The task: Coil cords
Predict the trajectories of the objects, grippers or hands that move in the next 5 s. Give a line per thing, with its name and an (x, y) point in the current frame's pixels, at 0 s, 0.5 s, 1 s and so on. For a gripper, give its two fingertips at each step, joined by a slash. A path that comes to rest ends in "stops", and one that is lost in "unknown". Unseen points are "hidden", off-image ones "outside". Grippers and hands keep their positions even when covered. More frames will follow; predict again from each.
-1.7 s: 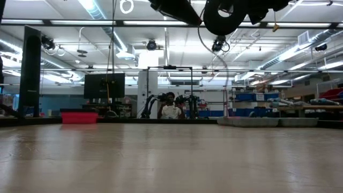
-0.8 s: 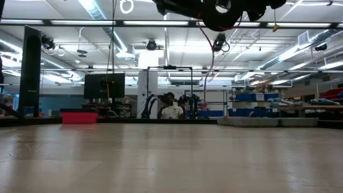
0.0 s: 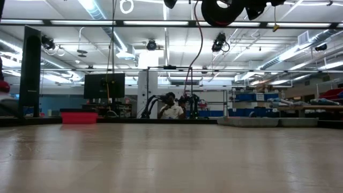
black spool: (222, 4) (219, 13) (226, 5) hidden hidden hidden hidden hidden hidden (220, 1) (215, 9)
red cord: (201, 39) (201, 37) (213, 31) (222, 27) (224, 26) (226, 26) (231, 28) (238, 30) (256, 30) (258, 12) (235, 7)
robot's left gripper: outside (208, 11)/(208, 11) outside outside outside outside outside outside outside outside (206, 4)/(206, 4)
robot's right gripper: (228, 1)/(228, 1) outside (257, 27)/(253, 32) (235, 31)/(232, 35) (227, 31)/(225, 34) (226, 26)/(224, 30) (223, 24)/(222, 26) (230, 40)/(230, 40) (252, 50)/(252, 50) (265, 24)/(265, 24) (260, 3)/(260, 3)

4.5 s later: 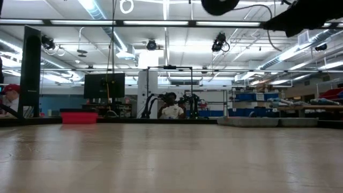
black spool: (220, 0) (215, 9) (209, 17) (209, 10) (214, 2) (218, 0) (217, 0) (217, 0) (217, 0) hidden hidden
red cord: (259, 13) (236, 6) (222, 12) (212, 9) (212, 3) (213, 4) (232, 11) (225, 6) (219, 2) hidden hidden
robot's left gripper: outside (206, 3)/(206, 3) (200, 12)/(200, 12) (202, 6)/(202, 6) outside outside outside outside outside outside outside
robot's right gripper: (264, 26)/(263, 26) (260, 4)/(260, 4) outside outside outside outside (231, 4)/(232, 3) outside outside outside outside

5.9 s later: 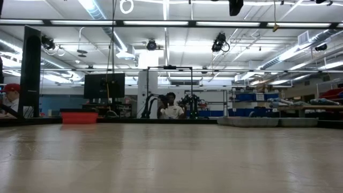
robot's right gripper: outside (204, 24)/(204, 24) (239, 15)/(239, 15) outside outside outside outside outside outside outside outside

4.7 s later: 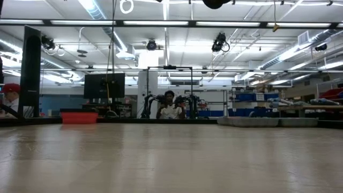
robot's right gripper: outside outside outside outside outside outside (209, 1)/(210, 1) (228, 9)/(228, 8) (238, 12)/(238, 13) outside/(230, 5) outside

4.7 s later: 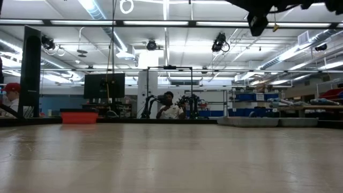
black spool: hidden hidden hidden hidden hidden hidden (211, 32) (211, 65) (210, 97) (214, 97) (219, 97)
red cord: hidden hidden hidden hidden (207, 8) (210, 19) (214, 29) (213, 62) (212, 94) (216, 92) (220, 90)
robot's left gripper: outside outside outside outside outside outside (200, 26)/(200, 26) (201, 66)/(201, 66) (200, 87)/(200, 87) (202, 89)/(202, 89) (209, 85)/(209, 85)
robot's right gripper: outside outside outside outside (204, 22)/(204, 22) (232, 15)/(232, 15) (223, 15)/(223, 16) (215, 54)/(215, 54) (209, 77)/(209, 78) (202, 78)/(202, 80) (201, 73)/(201, 77)

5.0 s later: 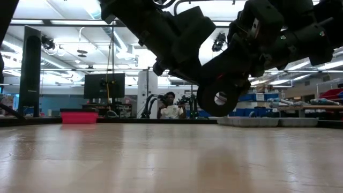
black spool: (219, 97) (224, 91) (214, 102) (209, 107) (218, 100) (226, 93) (222, 96) (221, 102) (224, 109) (227, 114) (227, 114)
red cord: (220, 90) (226, 84) (220, 95) (217, 100) (226, 94) (233, 87) (229, 90) (228, 96) (230, 102) (232, 107) (232, 107)
robot's left gripper: (209, 85)/(209, 85) (214, 80)/(214, 80) (202, 94)/(202, 94) (199, 97)/(199, 97) (207, 91)/(207, 91) (215, 83)/(215, 83) (215, 84)/(215, 84) (204, 88)/(209, 88) (202, 92)/(206, 91) (195, 100)/(197, 98) (195, 99)/(198, 97)
robot's right gripper: (201, 73)/(201, 77) (202, 61)/(201, 67) (215, 77)/(215, 83) (217, 76)/(217, 79) (234, 93)/(232, 95) (232, 88)/(230, 89) (229, 97)/(229, 97) (234, 106)/(234, 106) (235, 109)/(235, 109) stops

